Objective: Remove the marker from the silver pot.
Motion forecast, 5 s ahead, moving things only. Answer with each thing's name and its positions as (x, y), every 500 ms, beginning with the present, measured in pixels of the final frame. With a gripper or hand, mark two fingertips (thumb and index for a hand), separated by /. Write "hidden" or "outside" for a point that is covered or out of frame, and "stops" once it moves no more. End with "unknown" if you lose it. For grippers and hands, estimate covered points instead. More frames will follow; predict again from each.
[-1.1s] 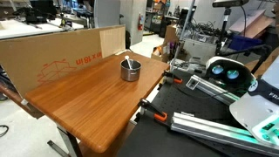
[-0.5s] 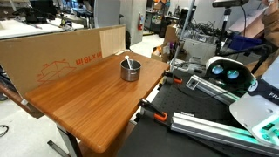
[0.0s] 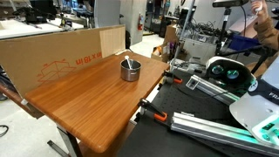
white marker with black cap: (130, 67) (130, 67) (130, 67) (130, 67) (130, 67) (130, 67) (130, 67) (130, 67) (125, 58) (121, 48) (132, 35)
operator's hand: (255, 2)/(252, 3) (256, 5)/(247, 11) (253, 10)/(244, 17) (251, 13)/(241, 20) (249, 14)/(239, 21) (246, 15)/(237, 22) (247, 15)/(237, 21) (247, 14)/(237, 21) (250, 7)/(242, 12) (254, 1)/(247, 4) (246, 8)/(239, 13)
gripper: (156, 19)/(151, 14) (141, 37)/(131, 34) (138, 48)/(127, 47) (140, 55)/(125, 55) (137, 58)/(122, 59) (135, 55)/(121, 56) (132, 59)/(124, 59) (129, 59)/(126, 59) (127, 57)/(124, 57) (120, 37)/(117, 37) (135, 22)/(131, 21)

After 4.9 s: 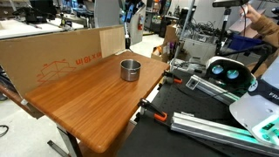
white marker with black cap: (126, 34) (144, 38) (145, 53) (146, 58) (148, 63) (146, 63) (144, 63) (145, 63) stops
operator's hand: (248, 5)/(241, 10) (239, 16)/(233, 21) (230, 27)/(225, 30) (228, 32)/(223, 35) (225, 37)/(221, 41) (226, 34)/(222, 39) (228, 31)/(223, 35) (235, 23)/(228, 28) (241, 17)/(233, 22) outside outside
gripper: (128, 22)/(125, 21) (146, 29)/(144, 29) (146, 46)/(143, 46) (145, 55)/(142, 55) (147, 60)/(144, 60) (148, 61)/(141, 61) (148, 58)/(136, 58) (142, 52)/(130, 51) (137, 43)/(124, 40) stops

